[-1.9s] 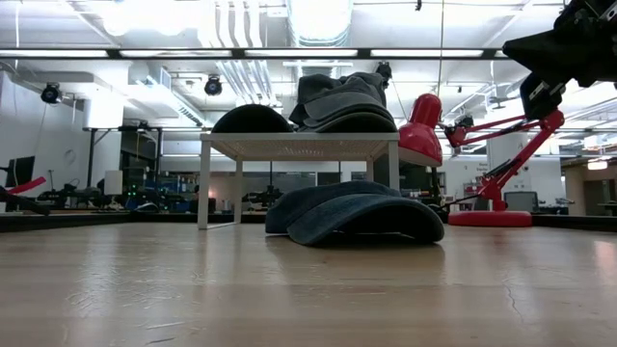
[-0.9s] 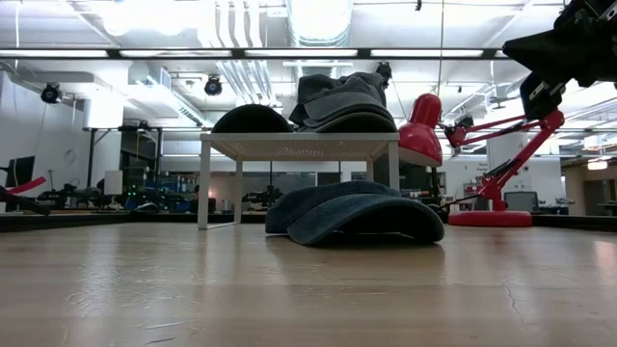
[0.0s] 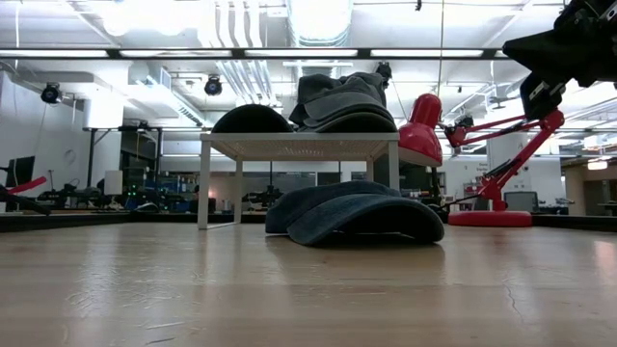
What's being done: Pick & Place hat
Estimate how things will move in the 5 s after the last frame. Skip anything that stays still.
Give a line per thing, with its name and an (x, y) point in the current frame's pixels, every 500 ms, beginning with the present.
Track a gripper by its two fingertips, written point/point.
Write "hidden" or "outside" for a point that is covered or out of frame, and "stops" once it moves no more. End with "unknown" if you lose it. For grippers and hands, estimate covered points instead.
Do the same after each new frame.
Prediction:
dark blue denim cap: hidden hidden hidden hidden hidden hidden (77, 161) (129, 101) (193, 26) (230, 20) (240, 45)
robot's left gripper: outside outside outside outside outside outside outside (128, 8)/(129, 5) outside (230, 7)/(231, 7) (239, 43)/(240, 43)

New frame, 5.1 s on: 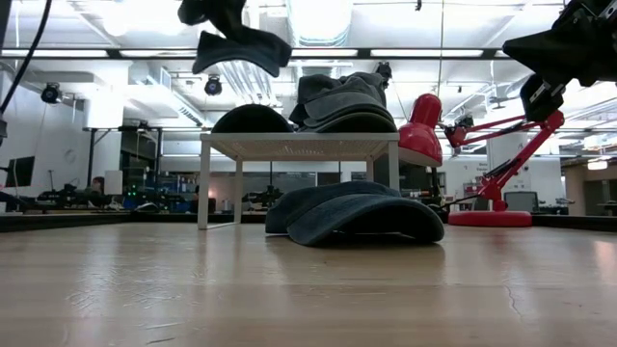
dark blue denim cap: (242, 50) (247, 77) (252, 93) (255, 104) (255, 106) (255, 104) (254, 102) (251, 108) stops
robot's left gripper: (241, 46)/(242, 46) (247, 73)/(248, 73) (255, 89)/(255, 88) (261, 102)/(262, 101) (258, 107)/(263, 103) (255, 102)/(263, 94) (252, 90)/(259, 82) (250, 77)/(257, 68) (252, 63)/(259, 53) (245, 9)/outside outside

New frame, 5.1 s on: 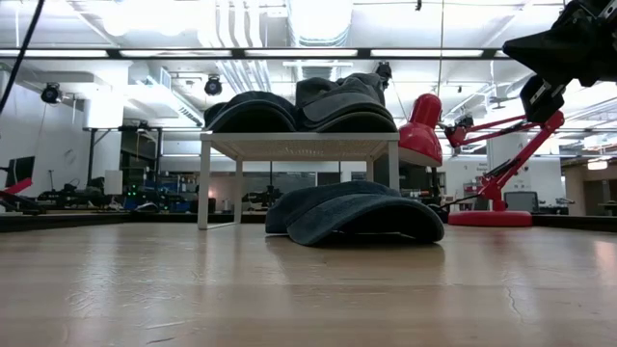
robot's left gripper: outside (333, 54)/(351, 39) (413, 59)/(430, 40) (414, 59)/(430, 39) (411, 66)/(430, 43) (406, 70)/(441, 28) (388, 95)/(424, 59) (359, 142)/(400, 115) (343, 169)/(384, 151) (338, 245)/(385, 233) (363, 234)/(366, 233)

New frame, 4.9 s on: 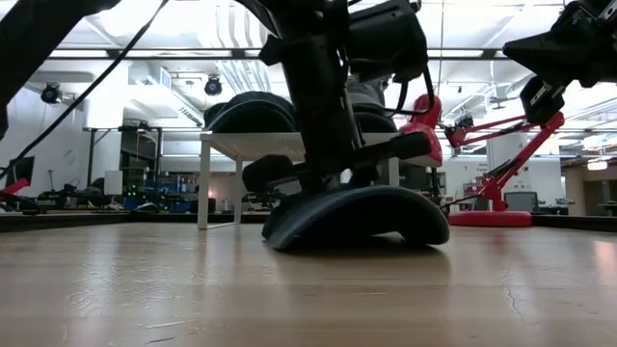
dark blue denim cap: (356, 218) (353, 208) (361, 140) (369, 72) (369, 14) (330, 3) (262, 10) (249, 48) (253, 67) (254, 84) (258, 92)
robot's left gripper: (357, 239)/(369, 236) (367, 175)/(368, 174) (362, 56)/(362, 56) outside outside outside outside (253, 34)/(253, 34) (260, 51)/(260, 51) (263, 72)/(263, 72) (264, 82)/(266, 82)

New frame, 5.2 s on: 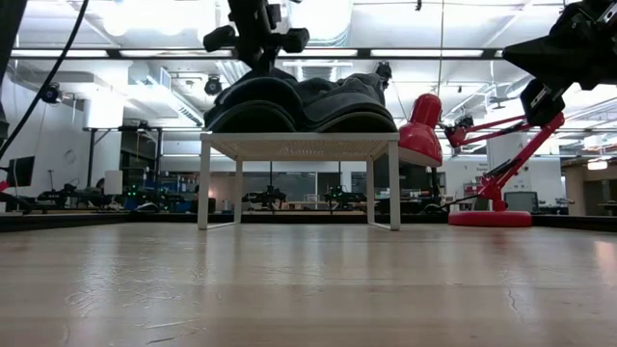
robot's left gripper: (268, 78)/(270, 78) (270, 77)/(272, 77) (267, 77)/(274, 77) (265, 74)/(277, 73) (262, 64)/(274, 63) (243, 21)/(255, 17) outside outside (196, 19)/outside (149, 28)/(138, 6) (140, 42)/(128, 25)

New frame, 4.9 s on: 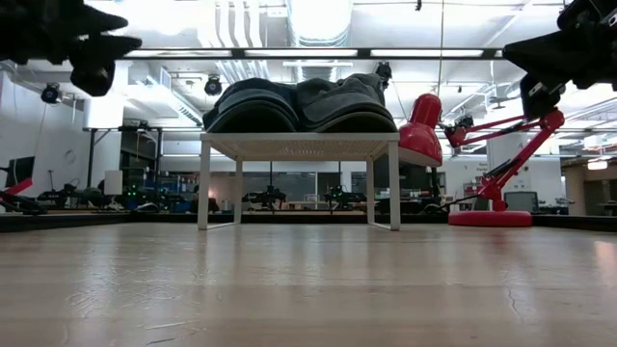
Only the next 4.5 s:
robot's left gripper: (139, 34)/(127, 15) (142, 65)/(131, 50) (143, 82)/(134, 69) (147, 89)/(140, 77) stops
robot's right gripper: (504, 51)/(504, 51) (504, 51)/(504, 51) (503, 66)/(503, 66) stops

